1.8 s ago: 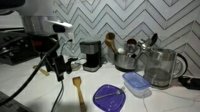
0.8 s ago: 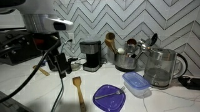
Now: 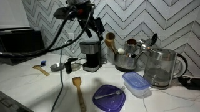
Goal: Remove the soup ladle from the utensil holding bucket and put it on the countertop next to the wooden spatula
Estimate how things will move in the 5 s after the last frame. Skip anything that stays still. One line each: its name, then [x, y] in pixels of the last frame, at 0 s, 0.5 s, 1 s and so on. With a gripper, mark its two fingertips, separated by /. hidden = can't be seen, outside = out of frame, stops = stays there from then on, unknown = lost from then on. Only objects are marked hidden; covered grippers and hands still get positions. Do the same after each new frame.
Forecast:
gripper: [102, 41]/[91, 38] [123, 44]/[112, 41] [132, 50]/[121, 46] [132, 50]/[121, 46] [132, 49]/[122, 46] [135, 51]/[124, 47] [141, 53]/[130, 50] [144, 56]/[134, 52] [142, 55]/[138, 53] [141, 54]/[140, 53] [141, 51]/[141, 51]

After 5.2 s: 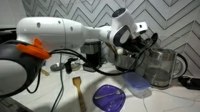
steel soup ladle: [140, 49] [141, 43] [144, 33] [147, 27] [144, 30] [130, 44] [114, 52] [105, 58] [103, 59] [99, 67] [97, 74]
gripper: [142, 49]/[142, 49] [142, 42]/[141, 42] [145, 30]/[144, 30] [149, 24]/[149, 25] [145, 28]/[145, 28] [131, 40]/[131, 40] [114, 47]/[114, 47] [107, 51]/[107, 52] [105, 53]/[105, 53] [102, 62]/[101, 63] [99, 69]/[99, 69]

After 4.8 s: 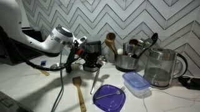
steel soup ladle: [98, 72] [96, 77] [95, 79] [94, 81] [94, 83] [95, 84] [96, 84] stops
gripper: [100, 67]/[100, 67] [98, 72]/[98, 73] [97, 75]/[97, 75] [96, 76]/[96, 77] [96, 78]/[96, 78] [98, 78]/[97, 79] [98, 80]/[98, 80] [99, 78]/[96, 81] [100, 71]/[94, 79] [99, 61]/[91, 66] [94, 55]/[83, 59]

